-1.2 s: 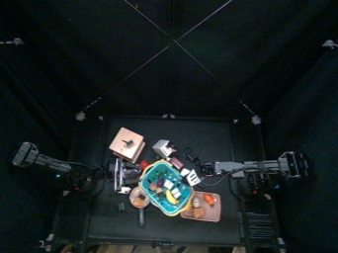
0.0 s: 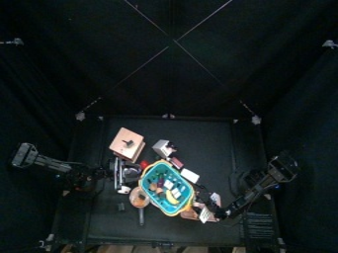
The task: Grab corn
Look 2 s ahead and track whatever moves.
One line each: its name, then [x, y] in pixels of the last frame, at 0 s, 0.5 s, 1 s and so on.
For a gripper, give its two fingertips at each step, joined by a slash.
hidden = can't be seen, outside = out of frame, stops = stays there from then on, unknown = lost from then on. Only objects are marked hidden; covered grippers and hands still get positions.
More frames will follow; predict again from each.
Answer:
right gripper: [192, 208]/[200, 195] [186, 213]/[196, 199] [186, 212]/[196, 200] stops

